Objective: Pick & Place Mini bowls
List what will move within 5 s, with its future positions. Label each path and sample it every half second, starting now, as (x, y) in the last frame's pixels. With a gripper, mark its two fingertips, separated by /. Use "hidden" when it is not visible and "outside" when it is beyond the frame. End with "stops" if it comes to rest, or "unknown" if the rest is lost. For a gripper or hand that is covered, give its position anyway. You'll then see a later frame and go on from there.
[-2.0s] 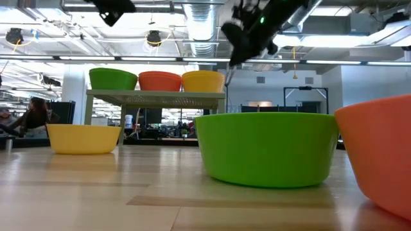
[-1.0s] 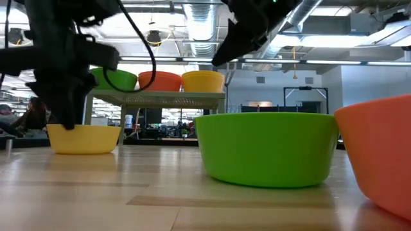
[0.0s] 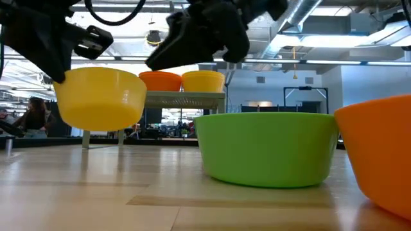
yellow bowl: (100, 99) (110, 90) (134, 91) (166, 79) (199, 42) (202, 51) (204, 61) (206, 68) (207, 70) (208, 72) (207, 77)
robot's left gripper: (67, 81)/(66, 81) (67, 73)/(66, 73) (108, 57)/(103, 56) (131, 47)/(121, 44) (127, 46)/(119, 42) (136, 26)/(136, 26) (136, 14)/(136, 14) stops
robot's right gripper: (151, 66)/(147, 63) (137, 77)/(131, 74) (137, 79)/(137, 78) (174, 99)/(173, 99) (203, 35)/(203, 35) (203, 46)/(203, 46) (204, 72)/(204, 72) (205, 65)/(205, 65) (208, 61)/(208, 61) (209, 61)/(208, 61) (204, 57)/(204, 57)

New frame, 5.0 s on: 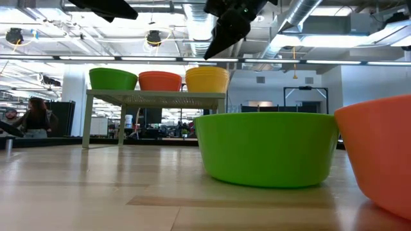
green bowl: (266, 149) (266, 149) (266, 149) (266, 149) (266, 149) (276, 150) (256, 136) (202, 98) (180, 85) (173, 83) (161, 78)
orange bowl: (384, 154) (384, 154) (384, 154) (384, 154) (387, 153) (392, 152) stops
robot's left gripper: (135, 16)/(135, 16) (135, 16)/(135, 16) (135, 16)/(135, 16) (137, 18)/(133, 14) (137, 18)/(133, 14) (137, 17)/(133, 13) (131, 10)/(125, 4) (118, 19)/(106, 15) (150, 63)/(137, 68) (149, 65)/(136, 70) (131, 66)/(130, 66)
robot's right gripper: (204, 57)/(204, 57) (203, 48)/(202, 50) (219, 37)/(218, 42) (248, 98)/(247, 102) (250, 127)/(249, 129) (256, 142)/(256, 142) (236, 124)/(236, 125) (202, 104)/(202, 105) (195, 99)/(195, 99) (189, 96)/(189, 96) (176, 86)/(177, 89)

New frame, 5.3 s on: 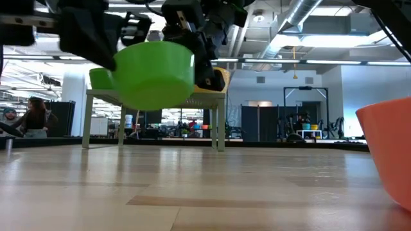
green bowl: (153, 76) (73, 102) (102, 35) (111, 35) (109, 55) (114, 66) (113, 73) stops
robot's left gripper: (118, 66)/(117, 66) (28, 83)/(28, 83) (83, 24)/(83, 24) (101, 23)/(100, 23) (104, 47)/(104, 47) (108, 59)/(108, 59) (114, 57)/(112, 57) (116, 44)/(114, 43) (116, 32)/(110, 29) (116, 37)/(109, 32) (118, 34)/(111, 29)
robot's right gripper: (173, 83)/(177, 90) (174, 85)/(177, 91) (174, 89)/(177, 95) (180, 91)/(183, 93) (181, 90)/(183, 92) (183, 92)/(186, 94) (183, 92)/(186, 93) (191, 68)/(192, 71) (245, 83)/(244, 86) (332, 79)/(325, 86) (337, 62)/(327, 72)

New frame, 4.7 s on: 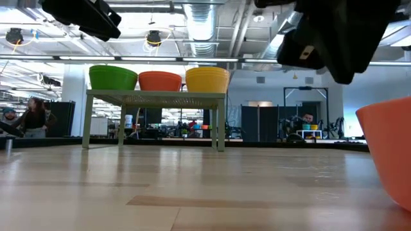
orange bowl: (394, 151) (394, 151) (379, 154) (369, 156) (368, 156) (367, 156) (354, 145) (323, 141) (295, 147) (283, 147) (271, 148)
robot's right gripper: (351, 77)/(341, 85) (343, 65)/(332, 77) (359, 108)/(346, 117) (349, 109)/(335, 118) (327, 96)/(314, 103) (330, 110)/(318, 116) (308, 127)/(299, 130) (270, 117)/(270, 117) (239, 110)/(239, 110) (231, 122)/(231, 122) (239, 138)/(234, 139)

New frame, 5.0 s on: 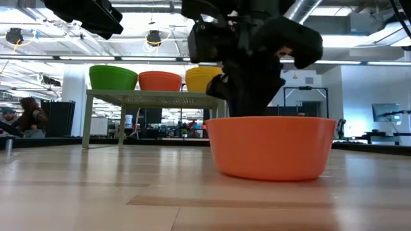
orange bowl: (271, 148) (262, 103) (175, 20) (173, 31) (167, 45) (164, 56) (162, 66) (161, 76) stops
robot's left gripper: (120, 30)/(113, 26) (119, 29)/(112, 24) (109, 9)/(101, 5) (119, 13)/(114, 11) (124, 10)/(121, 9) (125, 11)/(123, 10) (125, 11)/(123, 10) (125, 11)/(123, 10) (123, 12)/(123, 10) outside (86, 1)/outside
robot's right gripper: (239, 138)/(234, 139) (235, 84)/(235, 84) (184, 20)/(184, 20) (186, 34)/(186, 34) (182, 47)/(182, 47) (179, 61)/(179, 61) (176, 62)/(177, 63) (174, 60)/(177, 61) (203, 4)/(204, 5) (249, 6)/(248, 8) (309, 24)/(307, 26)

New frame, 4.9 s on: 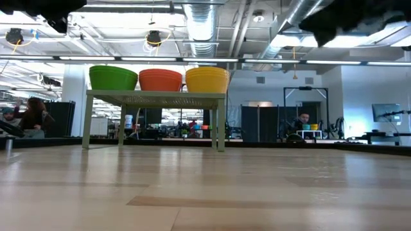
robot's left gripper: (86, 3)/outside (89, 4)/outside (86, 7)/(80, 3) (92, 10)/(87, 6) (107, 39)/(104, 35) stops
robot's right gripper: (299, 21)/(298, 23) (328, 29)/(326, 31) (333, 42)/(332, 43) stops

